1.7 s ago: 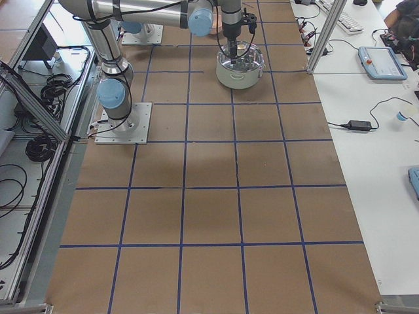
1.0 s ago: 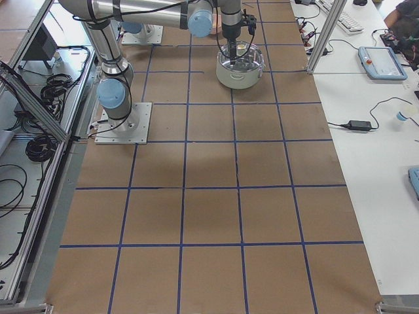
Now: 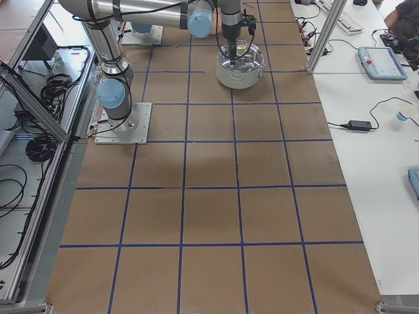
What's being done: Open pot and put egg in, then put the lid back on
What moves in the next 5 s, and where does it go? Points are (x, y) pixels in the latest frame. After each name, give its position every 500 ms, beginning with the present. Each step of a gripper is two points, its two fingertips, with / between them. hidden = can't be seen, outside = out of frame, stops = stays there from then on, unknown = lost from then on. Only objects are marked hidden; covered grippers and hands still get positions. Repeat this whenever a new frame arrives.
robot's left gripper: (209, 5)/(211, 12) (209, 12)/(210, 19) (208, 16)/(211, 24) (209, 17)/(213, 25) (211, 19)/(214, 26) (212, 20)/(214, 28) (212, 21)/(214, 29) (214, 21)/(216, 28) (215, 22)/(216, 29) stops

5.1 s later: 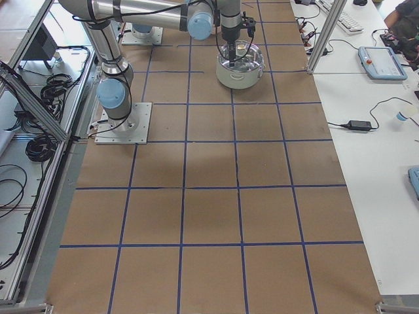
robot's left gripper: (214, 25)/(215, 31) (214, 27)/(215, 31) (214, 27)/(215, 31) (215, 25)/(216, 29) (215, 16)/(216, 20) (219, 12)/(220, 16) (224, 7)/(224, 11) (224, 0)/(223, 4) stops
robot's right gripper: (230, 53)/(232, 66) (231, 53)/(232, 66) (230, 53)/(232, 66) (230, 52)/(232, 66) (230, 53)/(232, 66) (233, 48)/(234, 61) (239, 41)/(240, 54) (241, 39)/(241, 52) (241, 42)/(242, 54) (240, 45)/(241, 55) (241, 48)/(242, 54)

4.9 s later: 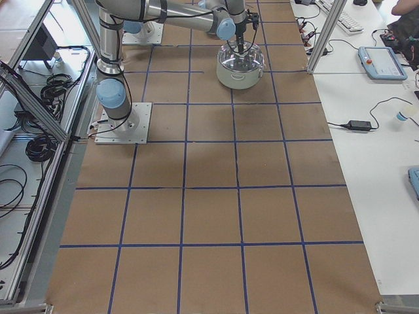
glass pot lid: (240, 56) (242, 63) (243, 69) (245, 75) (245, 76) (244, 73) (243, 69) (241, 63) (238, 55) stops
robot's left gripper: outside/(220, 3) outside/(221, 3) (227, 12)/(227, 16) (237, 42)/(237, 46) (240, 48)/(240, 52) (239, 39)/(237, 47) (230, 15)/(227, 23) outside/(217, 4) outside/(216, 1) stops
robot's right gripper: (241, 48)/(242, 54) (243, 47)/(243, 53) (247, 55)/(247, 62) (246, 66)/(246, 73) (245, 66)/(246, 74) (245, 66)/(246, 74) (245, 64)/(246, 72) (243, 52)/(244, 59) (239, 45)/(239, 52) stops

